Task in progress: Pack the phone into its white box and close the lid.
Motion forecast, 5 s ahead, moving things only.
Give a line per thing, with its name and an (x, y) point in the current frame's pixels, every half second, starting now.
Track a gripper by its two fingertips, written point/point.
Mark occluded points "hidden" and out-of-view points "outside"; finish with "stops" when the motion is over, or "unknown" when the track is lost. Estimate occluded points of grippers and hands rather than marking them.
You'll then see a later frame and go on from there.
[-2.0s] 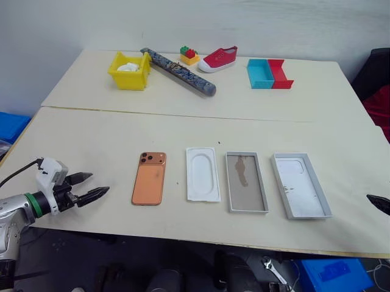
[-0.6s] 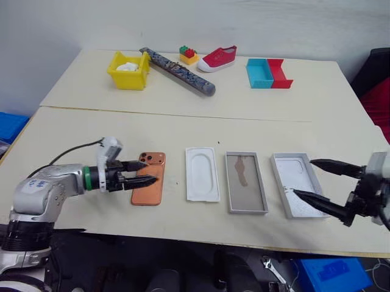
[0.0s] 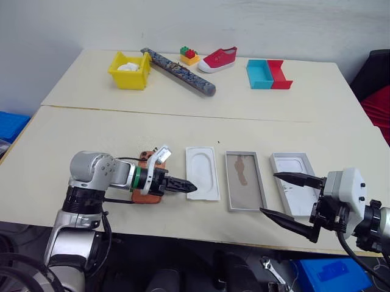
white insert tray: (203, 174) (205, 173) (210, 167) (188, 161) (190, 165) (222, 180) (236, 185) (249, 189) (249, 187) (250, 191) (249, 191)
white box base with brown interior: (246, 182) (248, 182) (246, 182) (246, 182) (248, 184) (243, 190) stops
left gripper: (197, 189)/(191, 189) (204, 185)/(198, 186) (202, 186)/(200, 186) (177, 181)/(175, 182) (178, 187)/(175, 188) (208, 200)/(205, 200) (221, 203)/(218, 204) (235, 206)/(232, 207) (238, 201)/(233, 202) (236, 190)/(226, 197) (215, 166)/(218, 190)
right gripper: (273, 175)/(260, 209) (275, 178)/(260, 210) (273, 179)/(258, 211) (257, 196)/(249, 225) (246, 210)/(244, 215) (242, 219)/(240, 223) (260, 209)/(252, 240) (298, 200)/(282, 233) (296, 197)/(278, 228) (286, 193)/(270, 222) (265, 186)/(258, 204)

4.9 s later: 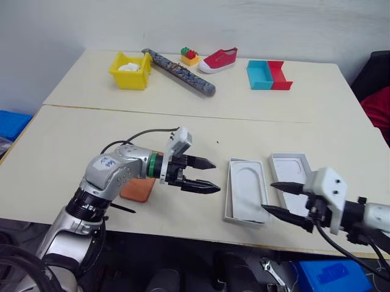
orange phone: (143, 175) (143, 175) (143, 175) (143, 175) (142, 175) (139, 176) (138, 178) (152, 180) (156, 179) (153, 178) (148, 177)
white insert tray: (249, 191) (249, 192) (242, 190) (239, 189) (239, 189) (236, 188) (233, 187) (238, 190) (240, 191) (236, 190) (230, 189)
white box base with brown interior: (244, 192) (246, 192) (241, 191) (239, 190) (239, 190) (236, 189) (233, 189) (238, 191) (240, 193) (236, 191) (230, 190)
white box lid with phone picture: (299, 186) (302, 186) (302, 186) (300, 185) (298, 185) (296, 184) (293, 181) (298, 184) (301, 187) (296, 185) (289, 182)
left gripper: (216, 167)/(221, 189) (209, 164)/(210, 193) (209, 163)/(210, 193) (208, 163)/(209, 192) (177, 162)/(182, 183) (122, 178)/(129, 187) (129, 185)/(129, 188) (151, 193)/(142, 194) (156, 186)/(144, 188) (152, 183)/(141, 188) (146, 183)/(134, 187)
right gripper: (270, 184)/(261, 206) (245, 194)/(245, 196) (238, 185)/(238, 187) (243, 168)/(243, 170) (226, 168)/(226, 170) (185, 179)/(185, 181) (172, 187)/(172, 188) (168, 188)/(168, 190) (170, 187)/(170, 189) (169, 184)/(169, 186) (169, 181)/(169, 183)

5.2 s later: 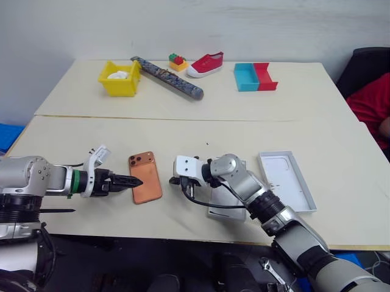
orange phone: (145, 178) (157, 175) (154, 174) (149, 174) (150, 173) (154, 170) (149, 173) (155, 167) (202, 167) (224, 178) (237, 186)
white insert tray: (227, 188) (237, 192) (233, 190) (228, 189) (229, 189) (236, 191) (230, 190) (232, 189) (238, 192) stops
white box base with brown interior: (227, 189) (237, 193) (233, 192) (228, 190) (229, 190) (236, 193) (230, 191) (232, 190) (238, 192) stops
white box lid with phone picture: (286, 181) (298, 187) (293, 186) (287, 182) (289, 184) (297, 187) (291, 184) (292, 184) (299, 189) stops
left gripper: (143, 183)/(131, 187) (156, 178)/(144, 185) (149, 178)/(137, 185) (140, 178)/(127, 185) (146, 177)/(132, 183) (163, 176)/(153, 179) (160, 182)/(155, 184) (163, 186)/(160, 187) (207, 190)/(203, 192) (231, 199)/(227, 199) (247, 204)/(242, 205)
right gripper: (169, 180)/(169, 182) (171, 181)/(171, 182) (169, 179)/(169, 181) (166, 179)/(166, 181) (166, 179)/(166, 181) (166, 180)/(166, 181) (164, 180)/(164, 182) (177, 165)/(176, 172) (269, 173)/(257, 204) (286, 179)/(268, 208) (294, 182)/(272, 209)

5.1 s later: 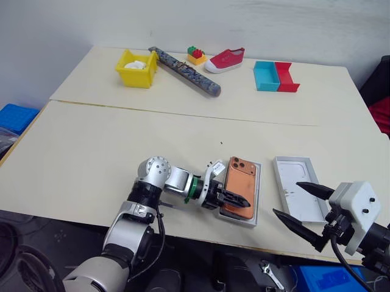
white box lid with phone picture: (300, 190) (300, 190) (300, 189) (299, 189) (299, 189) (300, 189) (295, 187) (270, 175) (221, 163) (214, 168) (215, 176)
left gripper: (250, 206)/(245, 206) (253, 208)/(244, 210) (251, 214)/(244, 216) (243, 216)/(239, 218) (225, 211)/(222, 212) (213, 176)/(212, 192) (202, 149)/(203, 178) (196, 161)/(196, 189) (192, 164)/(192, 192) (196, 172)/(196, 186) (203, 179)/(203, 181)
right gripper: (296, 183)/(272, 209) (295, 182)/(271, 208) (294, 182)/(270, 207) (293, 181)/(269, 206) (291, 181)/(268, 205) (284, 184)/(269, 194) (275, 185)/(268, 183) (258, 172)/(256, 170) (217, 150)/(219, 155) (212, 154)/(215, 159) (213, 164)/(216, 169)

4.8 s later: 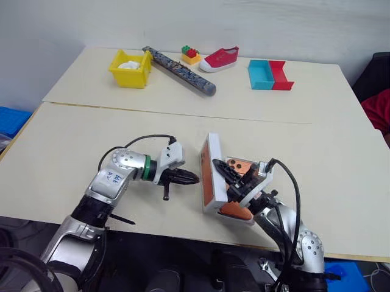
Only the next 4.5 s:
white box base with brown interior: (238, 191) (239, 191) (243, 193) (244, 192) (245, 192) (245, 192) (244, 192) (243, 192) (245, 193) (246, 195)
white box lid with phone picture: (213, 173) (216, 181) (237, 187) (241, 186) (245, 185) (246, 184) (245, 184) (244, 184) (246, 188) (247, 191)
left gripper: (199, 179)/(199, 181) (210, 178)/(210, 181) (228, 179)/(227, 181) (227, 175)/(227, 177) (226, 170)/(226, 172) (228, 164)/(228, 166) (231, 156)/(230, 158) (231, 147)/(230, 149) (235, 146)/(235, 148) (244, 147)/(244, 149)
right gripper: (213, 160)/(215, 164) (214, 170)/(218, 175) (262, 203)/(254, 210) (254, 211)/(249, 216) (245, 219)/(243, 222) (243, 225)/(242, 227) (244, 233)/(243, 235) (243, 237)/(243, 239) (244, 229)/(243, 231) (248, 218)/(247, 220)

